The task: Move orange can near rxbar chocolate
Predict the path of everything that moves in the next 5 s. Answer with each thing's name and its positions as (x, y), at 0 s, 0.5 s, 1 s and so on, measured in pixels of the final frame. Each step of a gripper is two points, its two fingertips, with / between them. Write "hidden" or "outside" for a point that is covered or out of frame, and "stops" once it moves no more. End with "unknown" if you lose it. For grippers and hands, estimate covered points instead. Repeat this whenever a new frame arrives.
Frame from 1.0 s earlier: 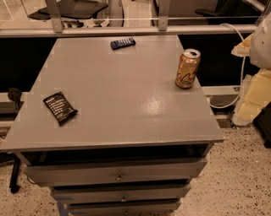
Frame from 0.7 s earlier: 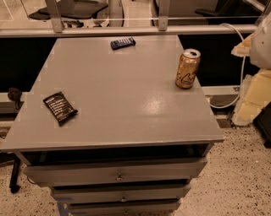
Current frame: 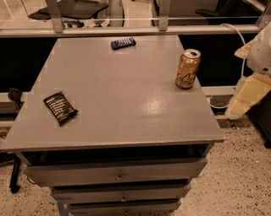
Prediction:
orange can: (188, 69) (188, 69) (188, 69) (188, 69) (188, 69) (187, 68) (185, 67) (176, 61) (169, 55) (144, 57) (113, 61)
robot gripper: (228, 115)/(236, 54) (214, 101)/(230, 50) (202, 91)/(223, 50) (191, 84)/(214, 51) (182, 79)/(201, 53) (176, 73)/(187, 54) (172, 67)/(179, 55) (165, 60)/(171, 48) (157, 54)/(163, 42) (132, 55)/(139, 44) (100, 59)/(107, 48)

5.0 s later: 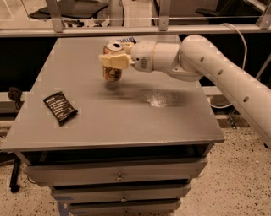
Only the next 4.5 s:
orange can: (113, 61) (93, 63) (86, 70) (82, 75) (78, 78) (76, 78) (74, 79) stops
robot gripper: (100, 59)/(107, 48) (79, 61)/(86, 49) (72, 68)/(79, 55) (68, 74)/(75, 61) (63, 76)/(71, 63) (60, 77)/(70, 63) (57, 78)/(69, 63) (64, 82)/(82, 57) (88, 77)/(111, 47) (114, 67)/(138, 34)

